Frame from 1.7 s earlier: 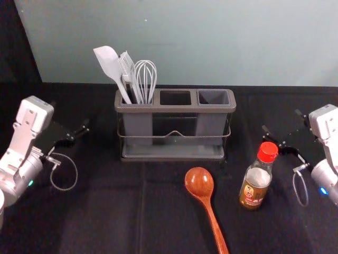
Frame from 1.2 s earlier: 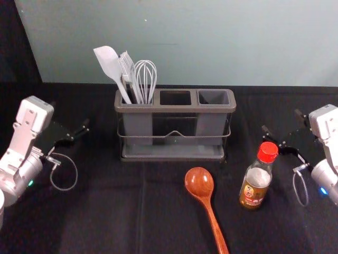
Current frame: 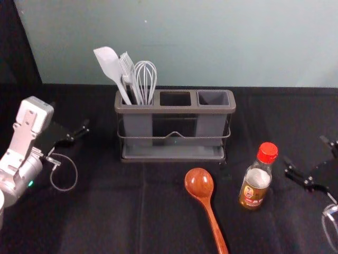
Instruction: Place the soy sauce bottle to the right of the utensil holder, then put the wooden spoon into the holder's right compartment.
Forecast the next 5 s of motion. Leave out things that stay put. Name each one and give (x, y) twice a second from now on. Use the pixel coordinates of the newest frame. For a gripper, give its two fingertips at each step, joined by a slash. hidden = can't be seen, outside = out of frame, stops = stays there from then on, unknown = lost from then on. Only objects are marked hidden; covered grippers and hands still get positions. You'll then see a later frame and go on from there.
soy sauce bottle with red cap: (258, 177) (258, 177) (258, 177) (258, 177) (258, 177) (259, 176) (260, 164) (261, 149) (262, 134) (259, 131) (256, 127)
robot's right gripper: (286, 160)/(321, 140) (293, 177)/(326, 152) (273, 176)/(302, 150) (256, 166)/(284, 143) (246, 162)/(271, 141) (253, 156)/(266, 145) (260, 137)/(270, 128) (261, 119)/(272, 112) (259, 111)/(269, 104) (255, 105)/(265, 99) (252, 103)/(262, 97)

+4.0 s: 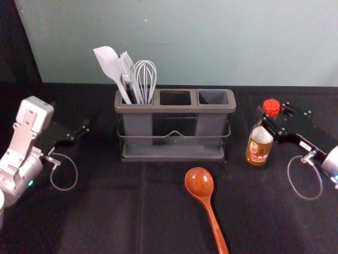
soy sauce bottle with red cap: (262, 134) (259, 131) (256, 127) (252, 124) (249, 124) (246, 126) stops
robot's right gripper: (259, 111)/(269, 104) (255, 105)/(265, 99) (252, 103)/(262, 97) (251, 101)/(261, 95) (246, 101)/(256, 95) (243, 102)/(253, 96) (241, 104)/(262, 90) (246, 106)/(275, 87) (237, 122)/(268, 97) (213, 149)/(242, 123) (205, 177)/(230, 151)

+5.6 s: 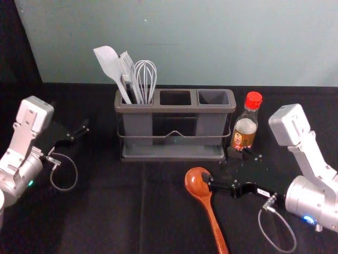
wooden spoon: (206, 203) (206, 203) (206, 203) (206, 203) (206, 203) (206, 203) (206, 203) (205, 203) (205, 203) (206, 202) (210, 196)
robot's right gripper: (204, 178)/(229, 153) (207, 193)/(230, 170) (201, 201)/(223, 179) (192, 197)/(215, 176) (189, 196)/(213, 174) (187, 195)/(210, 174) (184, 195)/(208, 173) (182, 195)/(205, 173) (183, 195)/(205, 174) (186, 192)/(206, 174) (188, 186)/(209, 167)

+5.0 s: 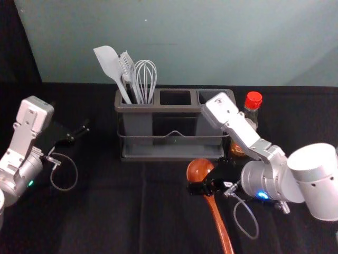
wooden spoon: (210, 196) (215, 185) (225, 170) (235, 156) (244, 146) (246, 133) (249, 100) (246, 63) (234, 43) (226, 28) (222, 38)
robot's right gripper: (188, 186)/(209, 167) (192, 172)/(214, 151) (202, 161)/(225, 135) (215, 138)/(242, 111) (221, 132)/(250, 106) (224, 127)/(254, 100) (231, 83)/(266, 54) (225, 50)/(260, 22) (212, 31)/(244, 1) (206, 15)/outside (202, 15)/outside

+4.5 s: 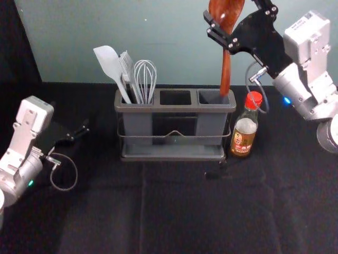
wooden spoon: (226, 28) (222, 38) (218, 47) (215, 60) (213, 75) (209, 88) (203, 95) stops
robot's right gripper: (206, 15)/outside (202, 15)/outside (200, 28)/(230, 3) (196, 51)/(225, 28) (196, 65)/(223, 43) (196, 75)/(223, 53) (197, 71)/(229, 46) (203, 64)/(238, 37) (214, 90)/(253, 61) (220, 136)/(256, 105) (269, 165)/(308, 143)

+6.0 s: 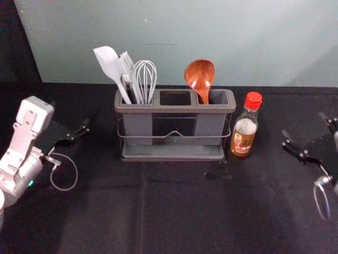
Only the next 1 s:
robot's right gripper: (284, 133)/(318, 116) (273, 122)/(308, 107) (276, 128)/(310, 114)

